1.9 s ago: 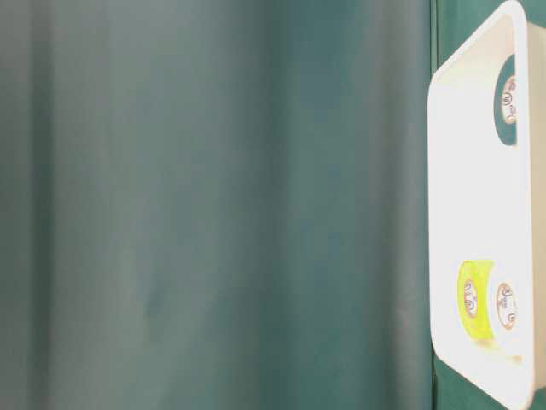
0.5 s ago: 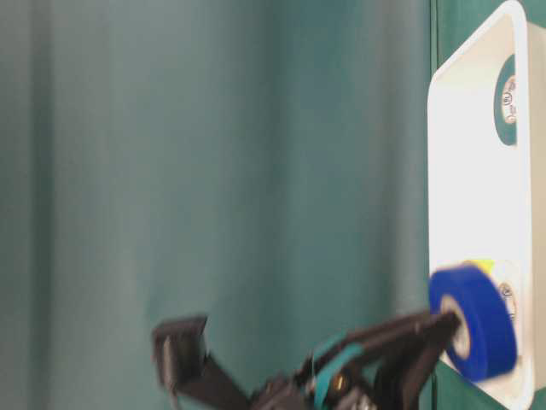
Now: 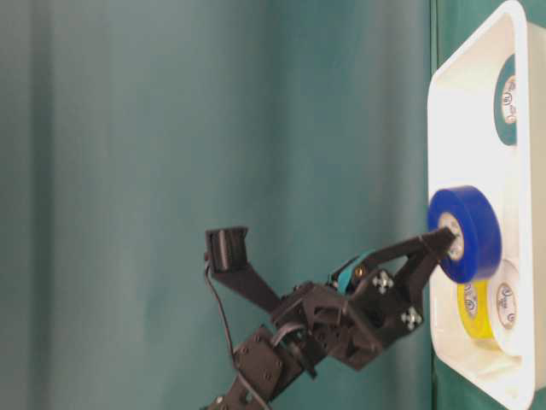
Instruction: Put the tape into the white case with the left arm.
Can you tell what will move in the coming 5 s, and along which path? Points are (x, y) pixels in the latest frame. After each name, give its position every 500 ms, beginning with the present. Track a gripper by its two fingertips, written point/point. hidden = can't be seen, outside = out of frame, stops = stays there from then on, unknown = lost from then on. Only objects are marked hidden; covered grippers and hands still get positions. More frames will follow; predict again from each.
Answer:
blue tape roll: (465, 234) (479, 224) (492, 215) (505, 210) (507, 207) stops
robot's left gripper: (431, 238)/(440, 235) (442, 221)/(451, 217) (433, 224)/(464, 212) (409, 253)/(443, 246) (400, 349)/(439, 373) outside outside outside outside outside (457, 346)/outside

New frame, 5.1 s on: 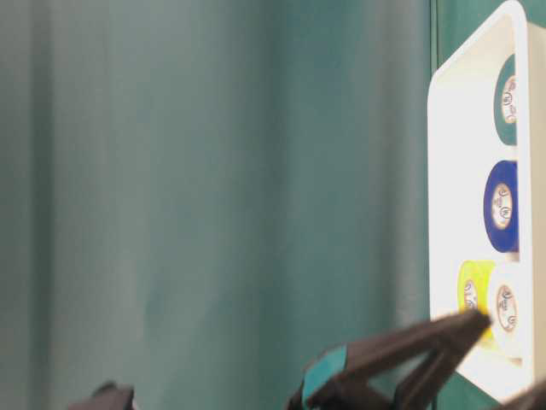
robot's left gripper: (465, 316)/(540, 408) outside outside outside outside outside outside outside (440, 109)/(451, 106) (427, 127)/(438, 124) (426, 121)/(439, 119)

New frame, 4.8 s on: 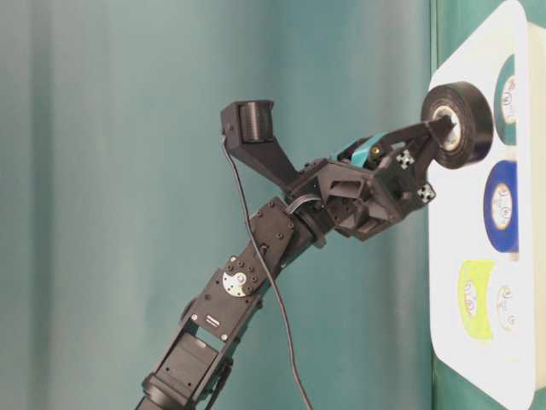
black tape roll: (457, 125) (473, 128) (483, 131) stops
robot's left gripper: (428, 122)/(440, 119) (420, 122)/(446, 116) (408, 123)/(454, 113) (388, 119)/(435, 113) (386, 176)/(427, 181) (343, 273)/(366, 301) (340, 369)/outside outside outside (404, 394)/outside (518, 368)/outside

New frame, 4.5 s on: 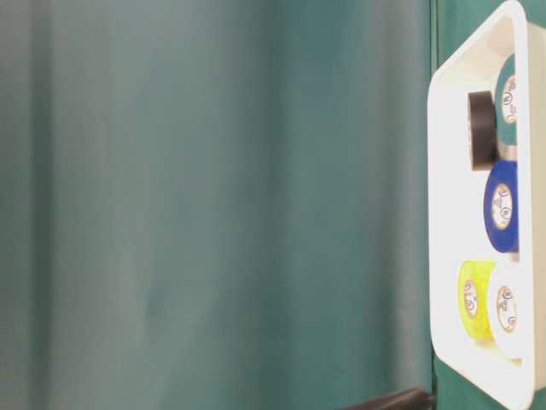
red tape roll: hidden hidden hidden hidden hidden hidden (505, 336) (466, 285) (428, 233) (437, 218) (476, 207)
robot's left gripper: (402, 394)/outside (518, 368)/outside outside outside outside outside (510, 350)/(531, 370) (422, 269)/(435, 274) (428, 224)/(441, 225) (430, 212)/(443, 213) (402, 202)/(448, 202)

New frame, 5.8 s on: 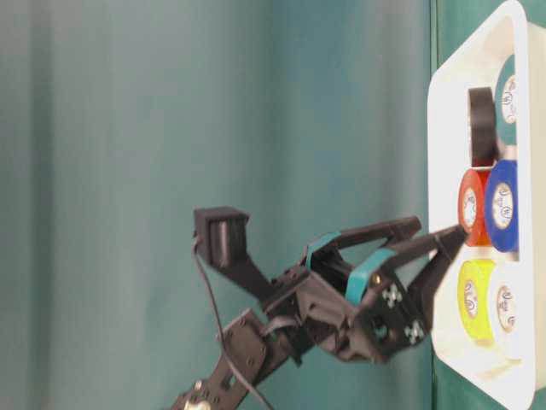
robot's left gripper: (408, 218)/(460, 228) (429, 220)/(492, 237) (444, 246)/(511, 276) (406, 321)/(462, 369) (337, 408)/outside outside outside outside outside outside outside

